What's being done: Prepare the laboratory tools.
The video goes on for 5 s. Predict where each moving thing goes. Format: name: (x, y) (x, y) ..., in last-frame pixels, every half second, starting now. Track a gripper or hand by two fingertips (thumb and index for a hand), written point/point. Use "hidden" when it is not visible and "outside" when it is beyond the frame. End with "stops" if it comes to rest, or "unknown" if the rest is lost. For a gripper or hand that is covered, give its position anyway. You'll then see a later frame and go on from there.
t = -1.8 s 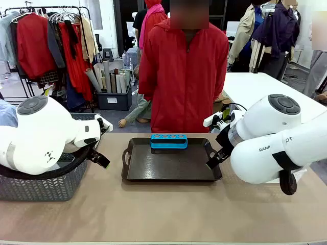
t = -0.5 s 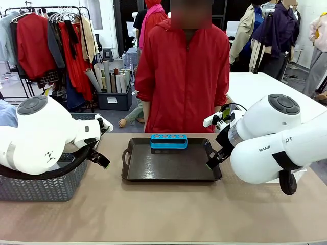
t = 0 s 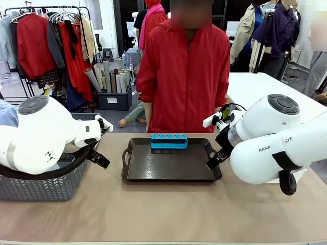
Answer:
robot's left gripper: (107, 168)/(90, 157) (112, 170)/(96, 159) (113, 151)/(100, 140) (104, 141)/(92, 130) (104, 141)/(93, 131) (105, 129)/(94, 118) (96, 101)/(86, 90) (79, 85)/(69, 74) stops
robot's right gripper: (225, 155)/(210, 167) (213, 158)/(197, 170) (213, 139)/(199, 150) (228, 117)/(215, 127) (230, 116)/(217, 125) (224, 115)/(212, 125) (229, 76)/(217, 83) (243, 65)/(232, 72) (251, 66)/(241, 72) stops

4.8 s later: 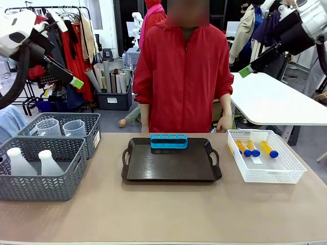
blue-capped test tube with orange liquid: (269, 150) (268, 147) (267, 144) (266, 141) (225, 90) (191, 49) (180, 29) hidden hidden (181, 70) (182, 89)
translucent white conical flask: (51, 167) (51, 167) (51, 167) (51, 167) (51, 167) (51, 167) (51, 167) (51, 167) (51, 167) (50, 167) (49, 153)
hand on the right: (218, 130)/(221, 133) (232, 133)/(239, 136) (247, 136)/(257, 139) (262, 140)/(274, 142) (224, 85)/(233, 82) (192, 42)/(196, 36) (181, 20)/(183, 15) outside outside (184, 60)/(185, 55) (183, 79)/(185, 76)
hand on the left: (149, 140)/(146, 146) (148, 140)/(146, 146) (148, 140)/(145, 146) (148, 139)/(145, 145) (146, 140)/(143, 146) (145, 141)/(142, 147) stops
robot's left gripper: (81, 87)/(71, 76) (81, 87)/(71, 76) (74, 85)/(62, 75) (55, 98)/(35, 88) (54, 118)/(29, 112) (55, 118)/(30, 112) (53, 136)/(27, 132) (50, 154)/(24, 153) (56, 158)/(31, 157) (53, 161)/(38, 160) (51, 159)/(40, 159)

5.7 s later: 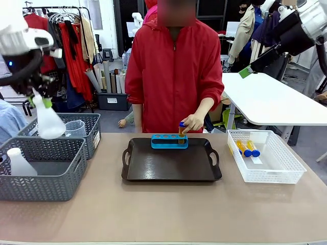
blue-capped test tube with orange liquid: (253, 149) (253, 149) (253, 149) (253, 149) (253, 149) (254, 149) (255, 144) (254, 119) (211, 71) (181, 29) (175, 4)
translucent white conical flask: (48, 119) (57, 107) (66, 94) (76, 82) (102, 88) (129, 94) (151, 99) (154, 102) (167, 122) (179, 140) (182, 150)
hand on the right: (182, 122)/(184, 126) (188, 126)/(190, 130) (194, 130)/(197, 135) (200, 134)/(203, 139) (218, 139)/(224, 144) (236, 144)/(245, 148) (251, 144)/(262, 146) (250, 116)/(260, 113) (210, 65)/(213, 59) (183, 21)/(182, 16) (180, 1)/(177, 0)
robot's left gripper: (48, 108)/(37, 106) (60, 72)/(48, 70) (61, 73)/(49, 70) (77, 67)/(66, 65) (121, 71)/(113, 67) (149, 85)/(142, 81) (153, 87)/(147, 83) (155, 91)/(150, 87) (169, 113)/(167, 109) (180, 129)/(179, 125) (184, 142)/(183, 138)

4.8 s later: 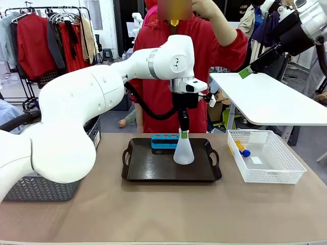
blue-capped test tube with orange liquid: (175, 9) (175, 2) hidden hidden (173, 19) (171, 85) (173, 121) (174, 134) stops
hand on the right: (179, 3)/(176, 0) (180, 0)/(177, 0) outside outside (172, 10)/(169, 2) (173, 77)/(170, 73) (173, 111)/(169, 111) (175, 124)/(172, 127) (194, 132)/(194, 135) (217, 140)/(222, 142) (239, 148)/(249, 150)
robot's left gripper: (186, 139)/(185, 135) (184, 143)/(184, 138) (186, 145)/(185, 140) (187, 142)/(186, 134) (189, 134)/(187, 124) (188, 122)/(185, 111) (179, 95)/(172, 85) (146, 69)/(132, 62) (112, 60)/(93, 55) (92, 65)/(69, 64) (80, 76)/(57, 74)

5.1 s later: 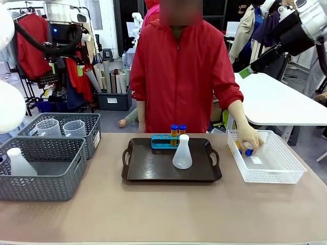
blue-capped test tube with orange liquid: (244, 148) (234, 117) (191, 65) (174, 36) (166, 24) (166, 17) (165, 9) (165, 6) (165, 53) (166, 107) (166, 129)
hand on the right: (244, 150)/(254, 152) (232, 113)/(240, 112) (193, 56)/(190, 50) (175, 26)/(171, 20) (168, 11)/(164, 5) outside outside outside (165, 45)/(166, 43) (162, 99)/(166, 98) (167, 117)/(165, 118)
hand on the left: (146, 136)/(143, 142) (146, 137)/(144, 143) (144, 138)/(141, 144) (141, 140)/(138, 146) (137, 141)/(134, 147) stops
robot's left gripper: (80, 77)/(57, 74) (82, 75)/(58, 73) (38, 90)/(12, 82) (31, 90)/(3, 88) (67, 93)/(44, 97) (64, 94)/(41, 95) (64, 95)/(42, 97) (56, 106)/(33, 107) (50, 122)/(28, 123) (56, 129)/(35, 129) (54, 131)/(33, 132)

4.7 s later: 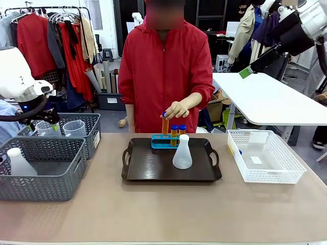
blue-capped test tube with orange liquid: (166, 124) (166, 132) (166, 136) stops
blue-capped test tube with orange liquid: (236, 150) (236, 150) (236, 150) (236, 150) (236, 150) (236, 150) (241, 149) (250, 145) (228, 104) (196, 58) (182, 22)
clear plastic measuring cup: (49, 132) (49, 132) (49, 132) (49, 132) (49, 132) (49, 132) (49, 131) (48, 130) (42, 125) (32, 96) (24, 79)
hand on the right: (162, 116)/(166, 115) (171, 118)/(165, 120) (184, 119)/(176, 121) (193, 118)/(186, 120) (213, 123)/(216, 124) (232, 138)/(242, 142) (240, 147)/(250, 150) (249, 143)/(260, 145) (231, 99)/(238, 99) (196, 51)/(196, 47) (181, 16)/(179, 13)
hand on the left: (135, 140)/(132, 146) (135, 141)/(132, 147) (135, 141)/(132, 148) (136, 142)/(133, 148) (140, 141)/(137, 147) (142, 138)/(139, 144) (143, 136)/(140, 142) (144, 135)/(141, 141) (144, 136)/(142, 142) stops
robot's left gripper: (55, 131)/(33, 131) (55, 132)/(33, 132) (55, 131)/(34, 131) (55, 133)/(34, 132) (54, 136)/(33, 135) (52, 137)/(36, 136) (46, 138)/(41, 138) (44, 138)/(41, 137) (37, 128)/(33, 128) (25, 103)/(21, 103) (10, 77)/(7, 77)

